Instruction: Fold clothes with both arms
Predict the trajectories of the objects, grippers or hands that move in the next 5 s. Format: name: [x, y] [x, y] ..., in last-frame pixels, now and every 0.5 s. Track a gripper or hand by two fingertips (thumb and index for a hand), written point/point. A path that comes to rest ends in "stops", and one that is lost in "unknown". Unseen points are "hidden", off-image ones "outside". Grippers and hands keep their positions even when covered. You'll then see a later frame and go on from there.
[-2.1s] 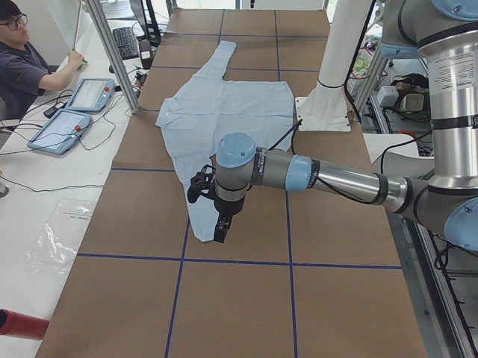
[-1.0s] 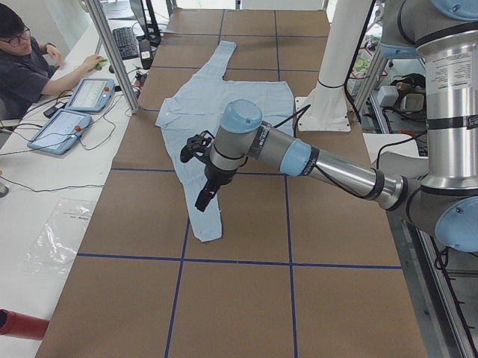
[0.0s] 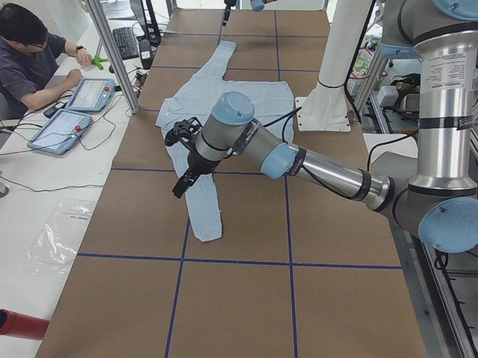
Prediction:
hand on the right: [80, 62]/[85, 66] [76, 63]/[81, 67] [66, 59]/[68, 59] [50, 48]/[46, 41] [52, 49]/[49, 43] [64, 57]/[64, 54] [76, 65]/[79, 66] [80, 67]/[84, 70] stops
robot's right gripper: [224, 27]/[225, 21] [225, 41]/[227, 35] [228, 44]/[229, 40] [229, 47]/[230, 42] [229, 46]/[229, 45] [221, 43]/[221, 43] [199, 45]/[199, 44] [194, 65]/[194, 65] [198, 91]/[198, 91] [203, 106]/[204, 104] [195, 94]/[200, 84]

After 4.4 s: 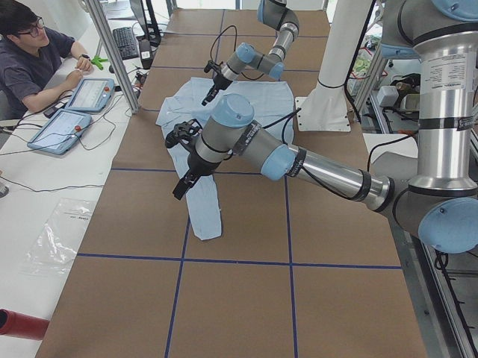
robot's left gripper: [178, 197]/[195, 179] [178, 197]/[195, 178] [178, 199]/[196, 181] [189, 214]/[202, 193] [203, 227]/[210, 208] [213, 229]/[219, 212] [215, 233]/[220, 216] [213, 235]/[218, 219] [215, 234]/[220, 219] [217, 229]/[218, 224] [213, 207]/[214, 206]
robot's right gripper: [203, 105]/[203, 103] [198, 99]/[203, 90] [188, 63]/[191, 54] [200, 30]/[200, 23] [208, 23]/[207, 17] stops

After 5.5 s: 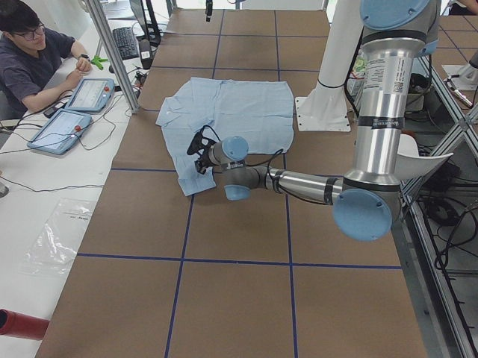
robot's left gripper: [198, 161]/[199, 160] [191, 112]/[191, 110] [196, 89]/[196, 88] [210, 85]/[211, 79] [217, 93]/[223, 80] [225, 106]/[232, 92] [242, 126]/[247, 111] [271, 146]/[272, 130] [280, 154]/[280, 140] [281, 154]/[280, 147] [283, 154]/[283, 148]
robot's right gripper: [208, 23]/[208, 17] [208, 24]/[208, 17] [208, 24]/[208, 17] [208, 24]/[208, 17] [208, 25]/[208, 18] [220, 40]/[222, 34] [247, 56]/[249, 49] [257, 61]/[260, 54] stops

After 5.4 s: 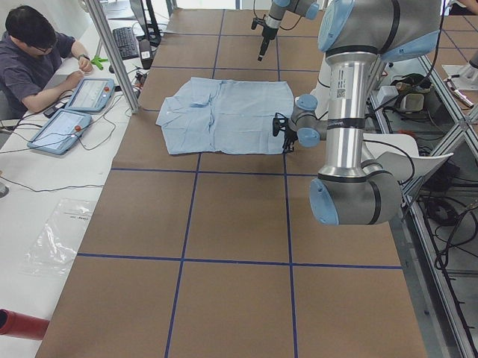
light blue shirt: [226, 118] [226, 118] [226, 117] [226, 117] [226, 117] [226, 117] [226, 117] [226, 115] [227, 110] stops
robot's left gripper: [284, 153]/[284, 148] [284, 150]/[284, 150] [284, 141]/[284, 140] [283, 137]/[283, 137] [282, 137]/[282, 137] [280, 137]/[280, 137] [280, 137]/[280, 137] [280, 136]/[280, 136] [283, 127]/[283, 127] [298, 103]/[298, 103] [280, 94]/[280, 94]
robot's right gripper: [259, 62]/[261, 55] [261, 63]/[263, 56] [267, 68]/[270, 61] [277, 76]/[278, 71] [279, 82]/[280, 79] [283, 85]/[284, 81] [286, 85]/[286, 82] [284, 83]/[284, 83] [286, 65]/[286, 65] [291, 47]/[291, 47] [275, 39]/[275, 39]

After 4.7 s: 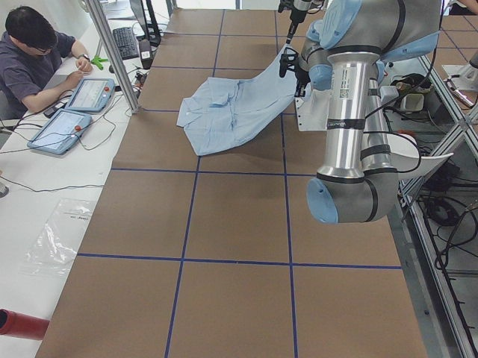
light blue shirt: [235, 109] [228, 111] [221, 114] [217, 115] stops
robot's left gripper: [296, 97]/[296, 97] [264, 95]/[264, 95] [224, 101]/[224, 101] [199, 116]/[199, 116] [190, 133]/[190, 133] [191, 137]/[191, 137] [193, 138]/[196, 132] [215, 145]/[222, 132] [234, 148]/[239, 135] [237, 148]/[241, 137] [239, 143]/[239, 143]
robot's right gripper: [288, 45]/[288, 45] [266, 35]/[266, 35] [237, 33]/[237, 33] [212, 51]/[212, 51] [205, 65]/[205, 65] [209, 70]/[209, 70] [207, 69]/[209, 64] [206, 67]/[211, 58] stops

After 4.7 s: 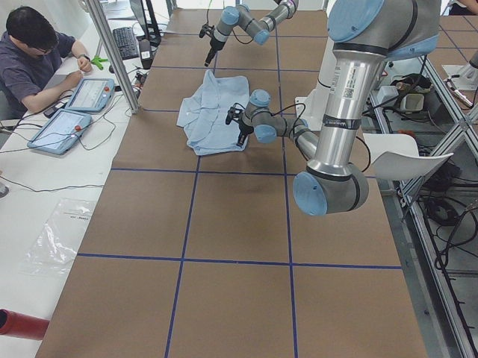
light blue shirt: [216, 116] [214, 117] [209, 128] [204, 138] [199, 141] [193, 145] [190, 146] [191, 146] [191, 146] [193, 145] [200, 137]
robot's left gripper: [238, 146]/[241, 139] [236, 144]/[236, 144] [204, 161]/[204, 161] [157, 168]/[157, 168] [140, 164]/[140, 163] [140, 165]/[149, 158] [141, 165]/[153, 154] stops
robot's right gripper: [206, 67]/[211, 58] [206, 67]/[211, 58] [207, 68]/[212, 59] [208, 69]/[212, 60] [210, 71]/[214, 63] [202, 88]/[210, 82] [195, 108]/[206, 104] [196, 114]/[207, 111] [198, 115]/[205, 113] [201, 114]/[202, 114] [212, 105]/[212, 105]

